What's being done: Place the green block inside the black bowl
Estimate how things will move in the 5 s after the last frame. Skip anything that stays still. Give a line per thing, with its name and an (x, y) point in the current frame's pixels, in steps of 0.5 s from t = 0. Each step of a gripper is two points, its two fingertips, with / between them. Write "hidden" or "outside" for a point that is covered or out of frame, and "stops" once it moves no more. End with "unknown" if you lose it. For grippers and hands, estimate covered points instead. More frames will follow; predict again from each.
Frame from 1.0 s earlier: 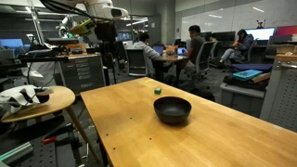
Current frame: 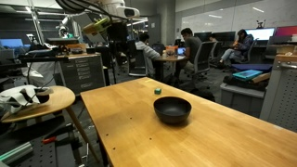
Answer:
green block: (158, 91) (158, 91) (158, 91) (158, 91) (158, 91) (158, 91) (158, 91) (158, 91) (161, 88) (168, 80) (176, 75)
gripper: (133, 67)/(121, 66) (152, 67)/(138, 65) (164, 70)/(149, 69) (166, 76)/(151, 75) (163, 81)/(149, 81) (162, 88)/(149, 86) (163, 92)/(150, 90) (161, 92)/(154, 92) (164, 89)/(159, 89) (173, 79)/(167, 79) (183, 72)/(176, 72)

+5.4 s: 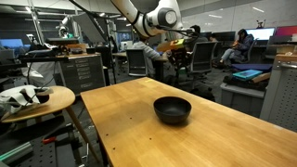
green block: (182, 71) (179, 73) (170, 80) (166, 91) (171, 101) (172, 102) (174, 108) (175, 112) (177, 113) stops
gripper: (188, 72)/(181, 72) (185, 74)/(178, 74) (173, 81)/(168, 80) (168, 93)/(163, 92) (173, 103)/(169, 100) (173, 106)/(169, 102) (174, 110)/(170, 105) (178, 113)/(173, 108) (183, 113)/(172, 104) (182, 102)/(170, 93) (180, 89)/(167, 81)

